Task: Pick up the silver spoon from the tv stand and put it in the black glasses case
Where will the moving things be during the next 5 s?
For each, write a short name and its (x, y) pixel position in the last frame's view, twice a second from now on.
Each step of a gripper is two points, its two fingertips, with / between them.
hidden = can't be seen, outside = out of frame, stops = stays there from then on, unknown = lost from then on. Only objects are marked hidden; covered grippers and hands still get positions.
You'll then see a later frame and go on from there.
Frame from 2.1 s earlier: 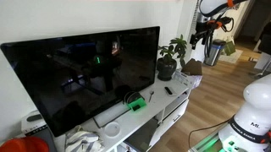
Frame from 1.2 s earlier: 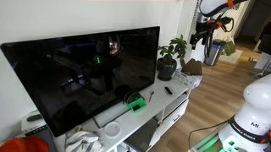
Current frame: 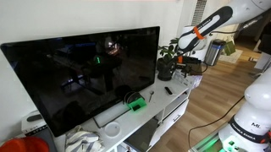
gripper: (184, 77)/(172, 76) (176, 87)/(166, 84) (175, 88)/(165, 85) (175, 89)/(165, 87) (169, 93)/(160, 91) (166, 95)/(157, 93) (165, 95)/(156, 93) (160, 94)/(151, 92) (158, 92)/(149, 91) stops

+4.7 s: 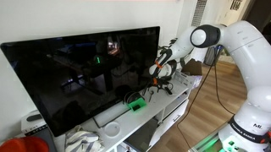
gripper: (157, 92)/(149, 91) (158, 92)/(149, 91) (160, 90)/(152, 90) (159, 92)/(153, 92) (157, 93)/(153, 92) (155, 93)/(153, 92) (154, 93)/(152, 93) (151, 93)/(151, 93) (151, 94)/(151, 94) (153, 92)/(153, 92) (150, 89)/(150, 89)

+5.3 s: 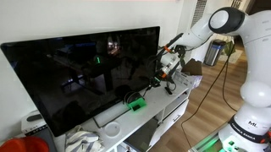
silver spoon: (146, 91) (141, 92) (136, 92) (135, 92) stops
gripper: (149, 90)/(149, 90) (147, 90)/(146, 89) (141, 90)/(141, 89) (140, 89)/(139, 89) (140, 89)/(139, 89) (140, 92)/(140, 92) (141, 94)/(138, 92) (143, 92)/(137, 87) (149, 92)/(141, 88) (156, 89)/(149, 87) (160, 87)/(153, 88)

